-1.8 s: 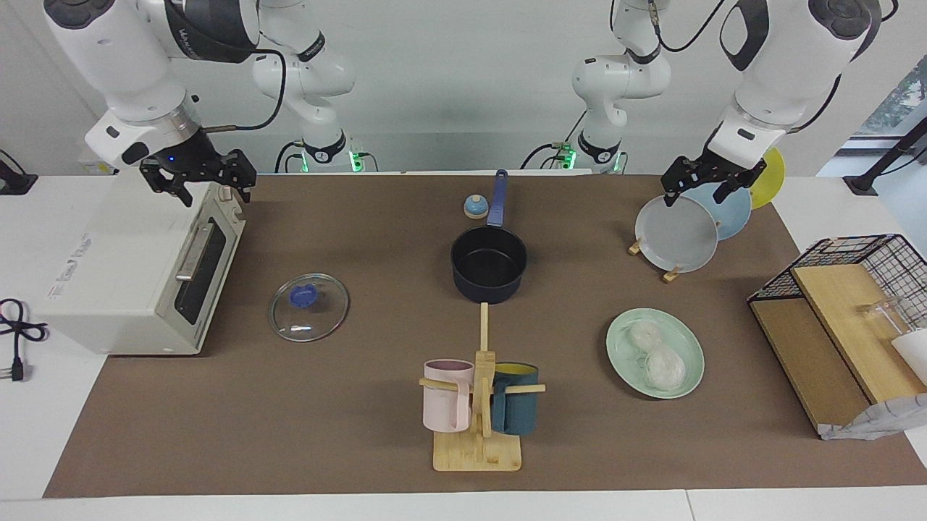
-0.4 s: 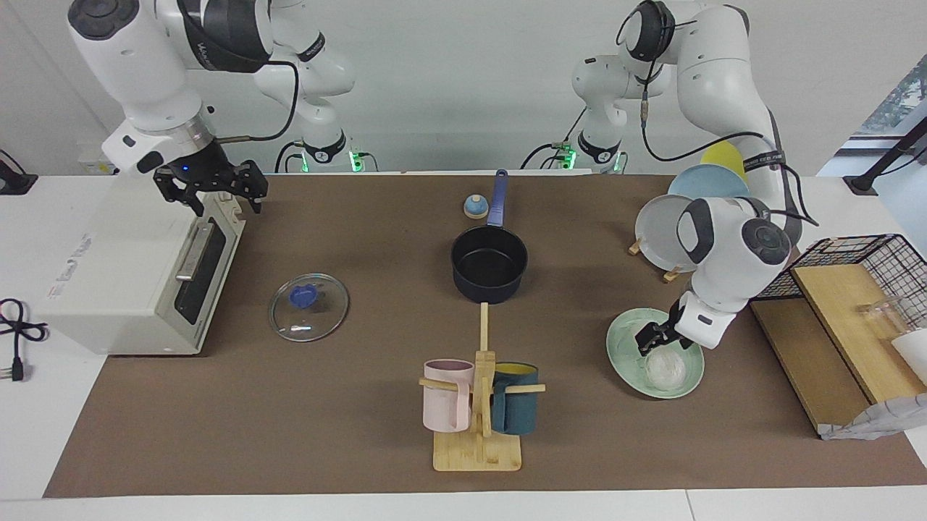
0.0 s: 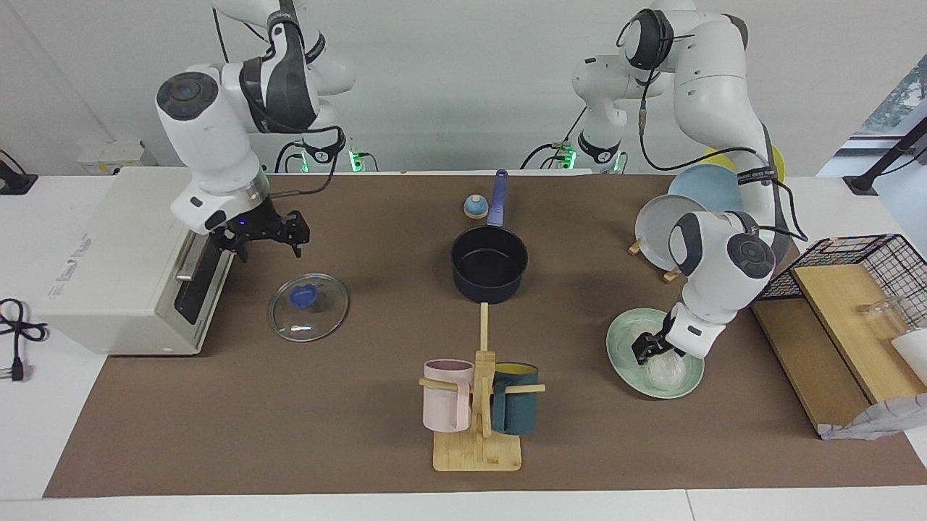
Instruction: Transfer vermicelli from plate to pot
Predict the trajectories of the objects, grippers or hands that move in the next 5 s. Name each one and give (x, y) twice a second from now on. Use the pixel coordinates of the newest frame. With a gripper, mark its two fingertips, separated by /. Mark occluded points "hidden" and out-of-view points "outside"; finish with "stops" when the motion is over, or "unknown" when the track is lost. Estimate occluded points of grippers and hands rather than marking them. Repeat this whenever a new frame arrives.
white vermicelli bundle: (659, 359) (632, 310) (604, 262) (510, 235) (492, 252) (490, 260) stops
glass lid with blue knob: (309, 307) (309, 307) (309, 307) (309, 307) (309, 307) (309, 307) (309, 306) (321, 299) (361, 281) (435, 257) (475, 249)
robot's left gripper: (642, 363)/(678, 357) (648, 356)/(659, 354) (607, 271)/(617, 268) (492, 231)/(503, 229) (484, 250)/(493, 248) (483, 259)/(492, 257) (481, 266)/(491, 264) (491, 262)/(527, 255) (616, 239)/(658, 231) (634, 227)/(678, 221) (626, 213)/(670, 208)
robot's right gripper: (246, 258)/(295, 254) (276, 284)/(319, 281) (283, 289)/(324, 286) (285, 295)/(326, 290) (285, 299)/(323, 291) (288, 299)/(317, 294) (289, 298)/(317, 292) (293, 293)/(322, 286) (357, 261)/(388, 257) (430, 242)/(460, 241) (465, 238)/(494, 237)

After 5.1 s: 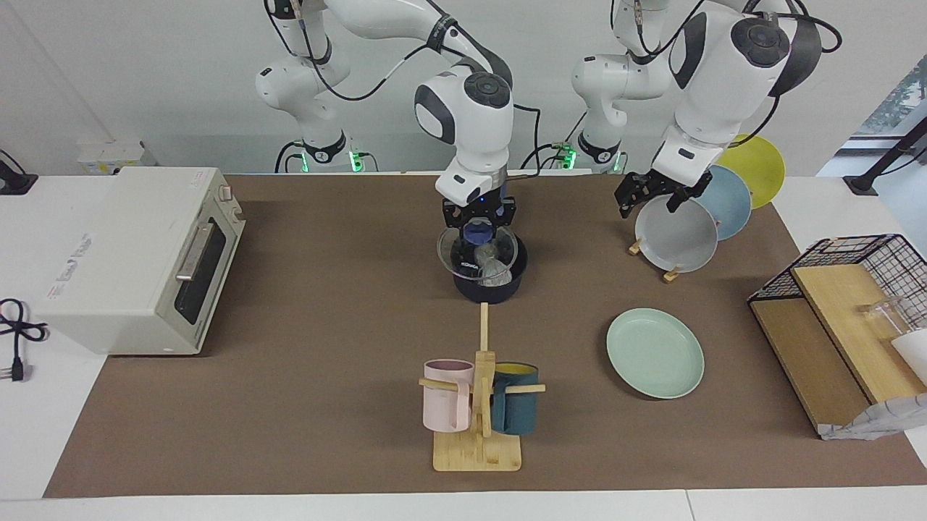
robot's left gripper: (626, 212)/(670, 206) (637, 205)/(681, 199) stops
robot's right gripper: (467, 238)/(495, 238) (473, 242)/(501, 242) (475, 244)/(503, 244) (475, 245)/(503, 245) (450, 246)/(492, 248) (335, 218)/(386, 219) (235, 204)/(288, 203) (228, 206)/(280, 206) (220, 199)/(273, 199) (208, 196)/(260, 198) (205, 197)/(257, 199)

